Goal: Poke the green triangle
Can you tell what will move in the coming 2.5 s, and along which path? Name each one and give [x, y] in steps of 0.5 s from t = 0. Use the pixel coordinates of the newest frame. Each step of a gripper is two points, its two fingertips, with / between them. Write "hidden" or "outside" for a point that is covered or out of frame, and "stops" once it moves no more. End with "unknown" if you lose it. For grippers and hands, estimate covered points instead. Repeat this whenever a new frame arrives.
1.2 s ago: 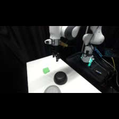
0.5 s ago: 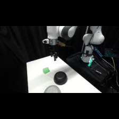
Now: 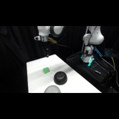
gripper: [45, 54]/[48, 57] [43, 57]/[44, 57] [43, 62]/[43, 62] [45, 67]/[45, 67] [46, 70]/[46, 70] [46, 69]/[46, 69]

